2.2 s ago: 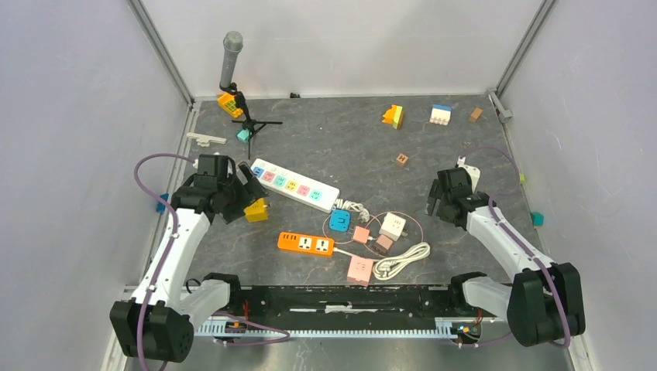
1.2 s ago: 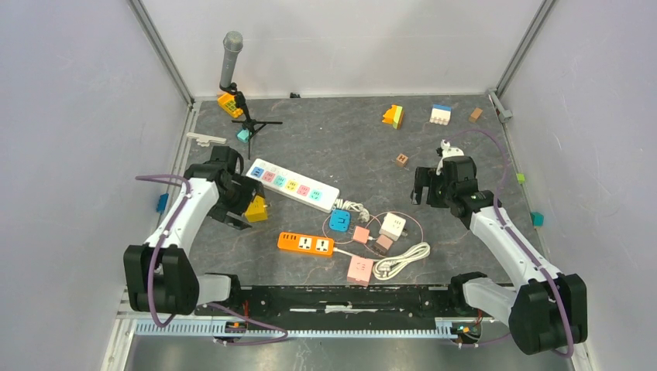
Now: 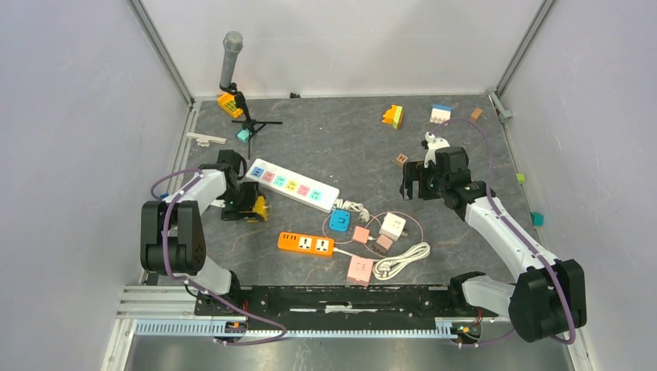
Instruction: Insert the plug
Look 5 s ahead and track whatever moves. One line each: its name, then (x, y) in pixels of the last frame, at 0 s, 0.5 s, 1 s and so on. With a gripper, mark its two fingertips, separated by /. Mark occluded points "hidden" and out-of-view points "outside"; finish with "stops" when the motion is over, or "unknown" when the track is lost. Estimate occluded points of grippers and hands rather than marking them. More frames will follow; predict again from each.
yellow cube plug adapter: (257, 209) (252, 196) (250, 164) (266, 149) (302, 157) (330, 176) (333, 184) (326, 184) (321, 187) (316, 190) (313, 192)
robot's left gripper: (262, 219)/(263, 200) (254, 207)/(260, 187) (251, 175)/(262, 158) (266, 155)/(277, 147) (305, 159)/(312, 163) (340, 182)/(342, 198) (333, 181)/(338, 200) (324, 183)/(332, 202) (319, 186)/(328, 204) (306, 185)/(317, 203) (301, 185)/(312, 204)
robot's right gripper: (401, 189)/(428, 186) (400, 178)/(427, 175) (401, 150)/(429, 148) (405, 147)/(434, 145) (399, 144)/(427, 141) (393, 145)/(419, 143) (387, 137)/(413, 137) (349, 149)/(374, 146) (342, 149)/(367, 146) (310, 164)/(332, 160) (294, 192)/(317, 189)

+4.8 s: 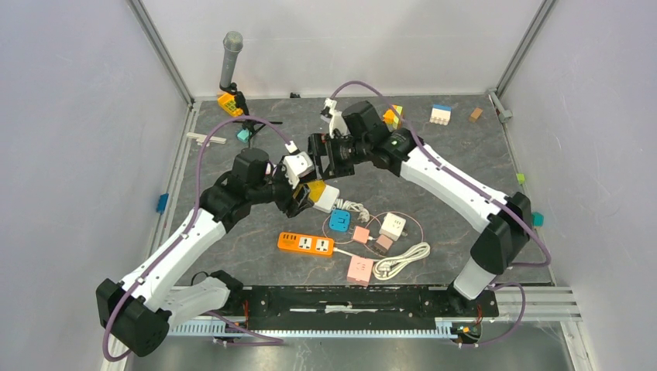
yellow cube plug adapter: (313, 192) (313, 192) (332, 185) (350, 180) (336, 198) (326, 213) (332, 196) (345, 189) (358, 183) (365, 177) (365, 170)
white power strip with coloured sockets: (295, 184) (295, 184) (295, 184) (294, 185) (292, 185) (291, 184) (310, 183) (316, 181) (323, 179) (329, 179) (336, 185)
robot's left gripper: (302, 185)/(314, 203) (301, 187)/(311, 205) (291, 175)/(310, 199) (265, 175)/(294, 178) (243, 164)/(269, 155) (252, 168)/(274, 159) (266, 188)/(283, 176) (287, 202)/(304, 191) (287, 165)/(306, 157) (308, 179)/(325, 172) (325, 181)/(338, 176)
robot's right gripper: (299, 180)/(321, 177) (294, 196)/(310, 194) (299, 193)/(315, 188) (344, 185)/(361, 179) (329, 210)/(339, 199) (323, 218)/(333, 208) (329, 200)/(341, 191) (344, 192)/(357, 183) (358, 179)/(372, 171) (362, 185)/(376, 177) (366, 188)/(380, 180)

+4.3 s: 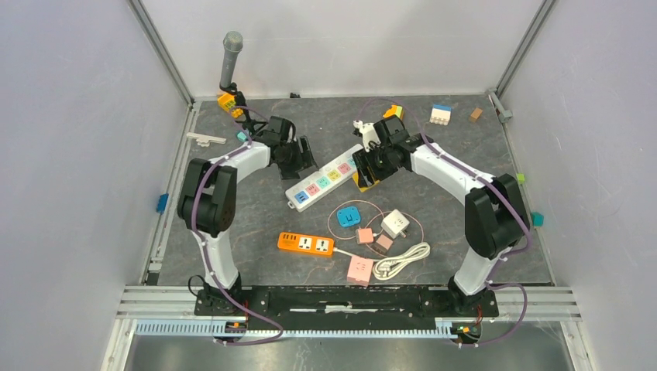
yellow cube plug adapter: (365, 179) (365, 173) (365, 167) (361, 158) (357, 163) (355, 168) (363, 165) (376, 164) (388, 169) stops
white power strip with coloured sockets: (326, 177) (334, 183) (341, 188) (347, 193) (351, 193) stops
small wooden letter block: hidden hidden hidden (401, 160) (409, 166) (417, 173) stops
robot's left gripper: (300, 176)/(318, 169) (319, 178)/(334, 172) (335, 185)/(347, 183) (320, 191)/(340, 189) (307, 221)/(327, 222) (301, 217)/(324, 218) (300, 203)/(325, 202) (293, 204)/(318, 198) (304, 185)/(326, 179) stops
robot's right gripper: (361, 184)/(375, 176) (364, 186)/(378, 178) (369, 184)/(384, 176) (355, 164)/(370, 158) (335, 152)/(348, 147) (348, 172)/(362, 167) (358, 154)/(373, 147) (372, 169)/(386, 166) (381, 175)/(390, 174) (386, 177)/(398, 176) (382, 178)/(395, 176)

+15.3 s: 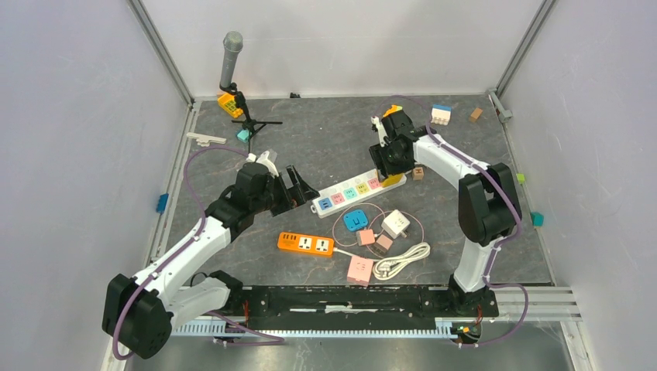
white cube plug adapter: (395, 223) (395, 223) (395, 223) (395, 223) (395, 223) (393, 223) (378, 221) (364, 218) (356, 215) (353, 212) (346, 203)
robot's left gripper: (297, 203)/(318, 194) (297, 203)/(318, 194) (297, 203)/(318, 194) (291, 200)/(314, 192) (290, 201)/(313, 193) (292, 200)/(314, 192) (300, 200)/(321, 191) (330, 216)/(348, 208) (347, 216)/(365, 209) (354, 213)/(365, 207) (345, 209)/(359, 205)
robot's right gripper: (383, 179)/(399, 173) (382, 181)/(398, 175) (381, 182)/(397, 175) (379, 180)/(403, 170) (379, 203)/(402, 188) (390, 237)/(407, 224) (388, 230)/(401, 219) (365, 223)/(375, 210) (357, 225)/(365, 211) (356, 220)/(365, 206) (349, 211)/(365, 191)

